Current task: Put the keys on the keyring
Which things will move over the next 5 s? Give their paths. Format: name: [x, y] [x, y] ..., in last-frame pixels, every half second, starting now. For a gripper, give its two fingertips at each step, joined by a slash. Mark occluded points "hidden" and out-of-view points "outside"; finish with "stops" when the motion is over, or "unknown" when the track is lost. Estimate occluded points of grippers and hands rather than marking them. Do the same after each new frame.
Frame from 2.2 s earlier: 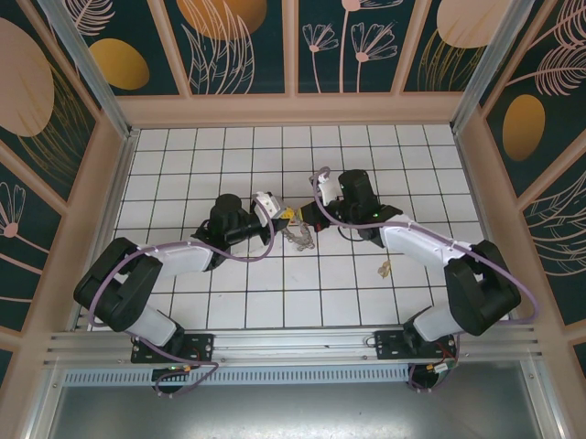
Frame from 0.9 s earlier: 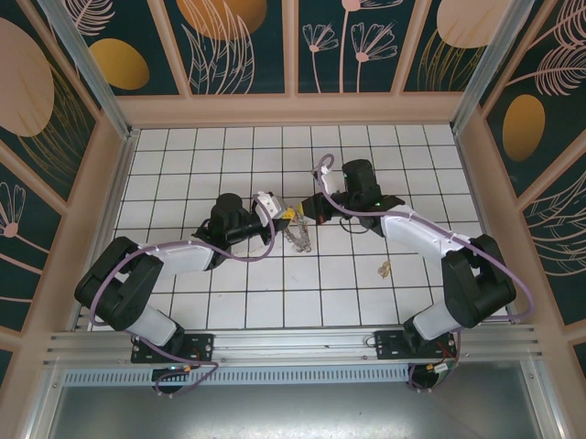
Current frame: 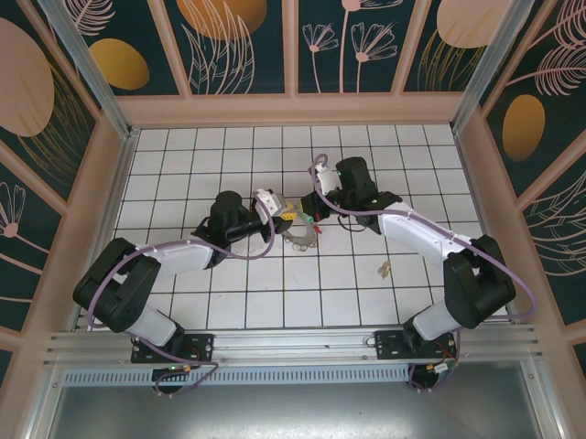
large metal keyring disc with red-tagged keys: [298, 224] [301, 228] [304, 231] [310, 233] [316, 233] [316, 233] [316, 233] [316, 233] [315, 233] stops
key with green tag: [307, 218] [318, 223] [329, 228] [340, 233] [350, 238] stops
robot's left gripper: [292, 207]/[296, 215] [282, 200]/[288, 208] [279, 196]/[285, 203] [268, 186]/[277, 192] [244, 181]/[272, 188] [241, 186]/[270, 182] [266, 210]/[286, 202] [276, 221]/[292, 212] [284, 224]/[298, 217] stops
robot's right gripper: [300, 203]/[300, 203] [310, 204]/[310, 204] [330, 213]/[330, 213] [343, 223]/[343, 223] [357, 219]/[366, 221] [365, 194]/[374, 198] [345, 202]/[355, 205] [335, 211]/[344, 213] [331, 221]/[337, 223] [327, 224]/[332, 225] [329, 225]/[330, 225]

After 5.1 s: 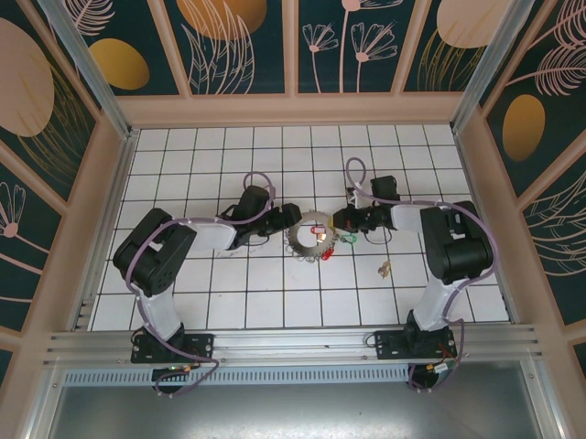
large metal keyring disc with red-tagged keys: [311, 235] [322, 212] [323, 199] [321, 191] [320, 183] [318, 175] [319, 169] [320, 164] stops
key with green tag: [347, 239] [346, 230] [347, 218] [343, 214] [340, 210] [336, 207] [342, 198] [348, 189] [346, 196] [345, 194] [343, 191]
robot's left gripper: [282, 222]/[299, 214] [282, 207]/[298, 198] [295, 205]/[306, 197] [303, 194]/[305, 192] [301, 173]/[302, 173] [299, 160]/[300, 161] [280, 143]/[281, 144] [297, 151]/[298, 151] stops
robot's right gripper: [330, 223]/[330, 223] [344, 204]/[344, 204] [345, 192]/[345, 192] [346, 190]/[346, 190] [353, 181]/[359, 182] [383, 181]/[394, 179] [372, 185]/[385, 181] [344, 203]/[352, 195] [346, 206]/[355, 199] [330, 208]/[336, 202] [335, 196]/[342, 191]

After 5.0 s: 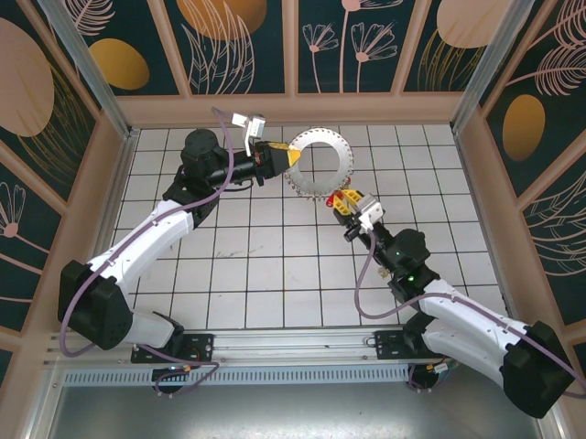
large metal keyring disc with red-tagged keys: [319, 163] [319, 162] [316, 159] [321, 167] [322, 167] [323, 167] [323, 167] [318, 172] [311, 188] [311, 207] [312, 207]
key with green tag: [343, 191] [343, 192] [339, 189] [342, 201] [342, 201] [342, 200] [343, 200] [337, 205] [322, 219] [322, 238] [321, 239]
robot's left gripper: [296, 151]/[297, 152] [296, 150]/[297, 151] [296, 147]/[297, 148] [301, 153]/[302, 154] [303, 154]/[304, 154] [303, 154]/[304, 155] [303, 152]/[304, 153] [302, 156]/[303, 157] [297, 175]/[298, 176] [301, 189]/[302, 190] [300, 189]/[301, 189]
robot's right gripper: [335, 196]/[342, 191] [339, 195]/[346, 191] [337, 204]/[344, 198] [330, 210]/[335, 206] [327, 206]/[331, 202] [324, 208]/[328, 204] [326, 205]/[334, 198] [329, 206]/[340, 198] [353, 173]/[365, 165] [331, 188]/[338, 181] [323, 194]/[325, 190]

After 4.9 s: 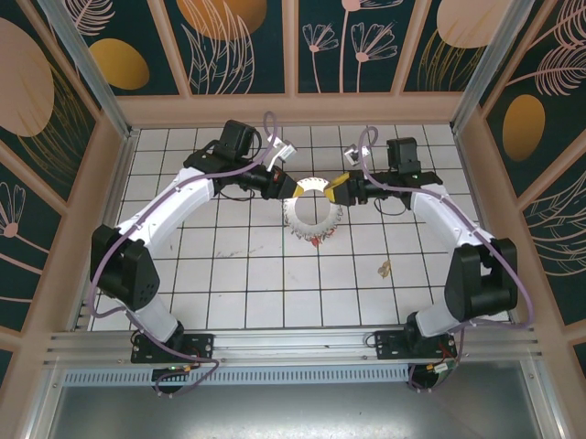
large metal keyring disc with red-tagged keys: [312, 208] [311, 207] [312, 193] [313, 179] [314, 170] [315, 166] [316, 162] [317, 161] [315, 163] [314, 166] [316, 168]
key with green tag: [321, 239] [321, 239] [319, 226] [316, 213] [315, 205] [315, 203] [315, 201] [315, 201] [307, 198] [303, 203] [305, 212]
robot's left gripper: [300, 189]/[301, 190] [300, 187]/[301, 188] [290, 177]/[300, 181] [283, 180]/[293, 177] [290, 174]/[295, 171] [292, 168]/[295, 167] [294, 165]/[295, 165] [295, 164]/[295, 164] [291, 157]/[291, 157] [290, 164]/[291, 165] [292, 166]/[292, 167]
robot's right gripper: [325, 193]/[328, 187] [323, 195]/[323, 194] [324, 194]/[325, 193] [329, 173]/[330, 172] [330, 162]/[331, 162] [330, 159]/[330, 159] [333, 158]/[334, 158] [338, 159]/[344, 159] [366, 174]/[376, 171] [341, 199]/[350, 191] [338, 205]/[340, 203]

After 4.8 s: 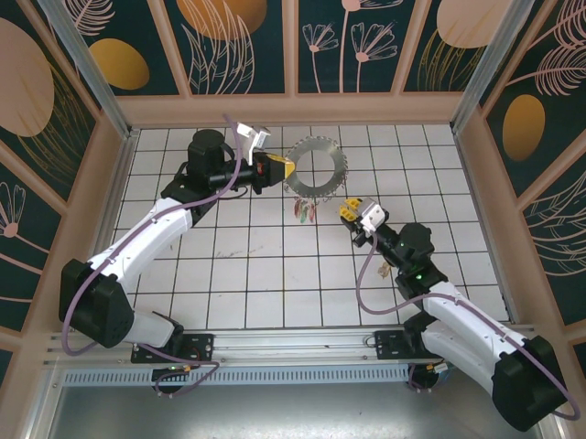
robot's right gripper: [341, 205]/[345, 201] [331, 207]/[333, 204] [331, 201]/[334, 198] [328, 201]/[331, 197] [325, 201]/[329, 198] [328, 198]/[334, 193] [328, 198]/[334, 193] [330, 196]/[333, 193] [331, 194]/[333, 192] [332, 194]/[332, 193] [337, 194]/[337, 194]

